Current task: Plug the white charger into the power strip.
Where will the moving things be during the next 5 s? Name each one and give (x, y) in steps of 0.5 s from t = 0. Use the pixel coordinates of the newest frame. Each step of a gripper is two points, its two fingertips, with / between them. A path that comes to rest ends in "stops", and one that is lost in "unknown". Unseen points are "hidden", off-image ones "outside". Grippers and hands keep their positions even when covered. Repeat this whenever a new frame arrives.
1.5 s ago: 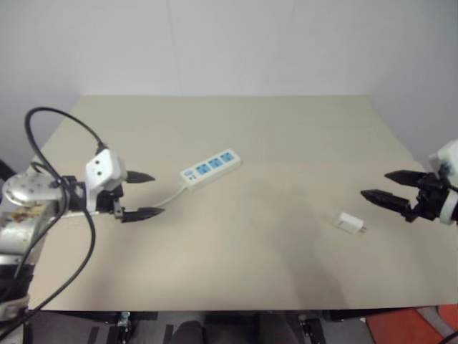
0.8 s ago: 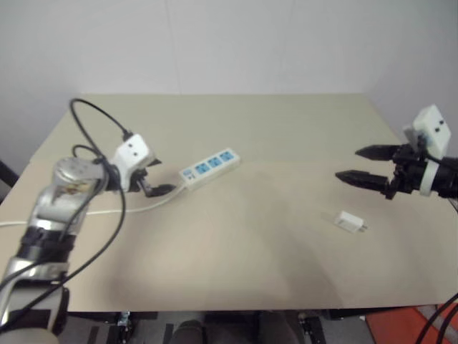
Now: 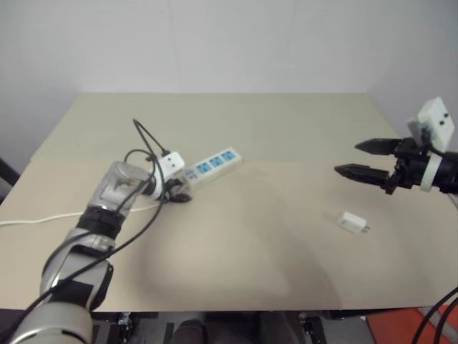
white power strip with blue sockets: (210, 168) (214, 185) (217, 201) (218, 204) (218, 204) (218, 204) (218, 204) (218, 204) (222, 207) (227, 211) (236, 216)
left gripper: (192, 199)/(182, 182) (187, 209)/(181, 195) (183, 220)/(180, 207) (167, 218)/(170, 189) (194, 212)/(193, 185) (200, 214)/(198, 188) (202, 216)/(199, 191) (203, 219)/(200, 193) (207, 221)/(203, 196) (210, 225)/(205, 200) (216, 229)/(212, 203)
right gripper: (334, 168)/(354, 146) (335, 170)/(356, 149) (335, 172)/(357, 152) (337, 175)/(359, 156) (339, 171)/(362, 153) (344, 171)/(367, 153) (345, 170)/(368, 152) (347, 168)/(370, 150) (348, 168)/(371, 150) stops

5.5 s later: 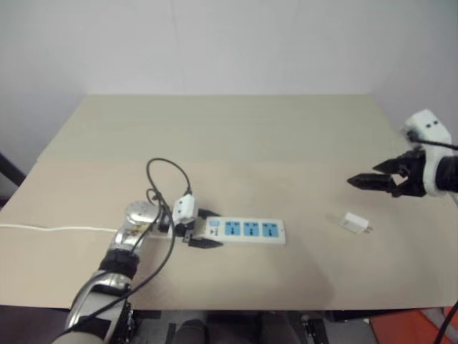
white power strip with blue sockets: (245, 231) (245, 231) (245, 231) (245, 232) (245, 232) (245, 232) (243, 232) (240, 231) (239, 233) (237, 236) (236, 237)
white charger: (351, 222) (351, 222) (352, 222) (353, 222) (354, 223) (297, 174) (254, 182) (225, 206) (222, 213) (218, 216) (218, 221)
left gripper: (223, 244)/(220, 216) (224, 246)/(220, 218) (225, 247)/(220, 219) (225, 248)/(220, 220) (225, 249)/(220, 221) (224, 249)/(219, 220) (221, 248)/(218, 219) (220, 247)/(215, 218) (218, 249)/(213, 220) (216, 251)/(211, 222) (215, 254)/(210, 224)
right gripper: (347, 181)/(372, 168) (343, 209)/(364, 192) (341, 215)/(358, 199) (338, 222)/(351, 205) (337, 226)/(346, 214) (283, 175)/(287, 166) (242, 182)/(245, 174) (214, 208)/(217, 199) (210, 215)/(213, 205) (206, 219)/(210, 209) (207, 224)/(210, 213)

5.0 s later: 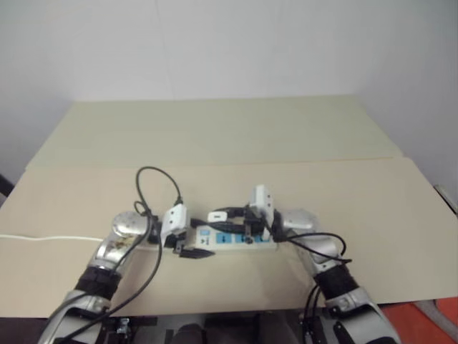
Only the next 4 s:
white charger: (218, 221) (223, 228) (227, 229) (225, 230) (225, 230) (228, 223) stops
left gripper: (215, 254)/(210, 224) (217, 257)/(213, 227) (218, 257)/(213, 228) (216, 258)/(212, 228) (216, 257)/(212, 228) (220, 249)/(215, 221) (203, 242)/(202, 211) (186, 236)/(189, 202) (175, 231)/(179, 196)
right gripper: (207, 224)/(210, 213) (212, 231)/(214, 220) (217, 234)/(219, 221) (214, 234)/(216, 221) (216, 246)/(219, 217) (229, 237)/(233, 211) (245, 231)/(249, 204) (261, 224)/(266, 197) (277, 221)/(283, 193)

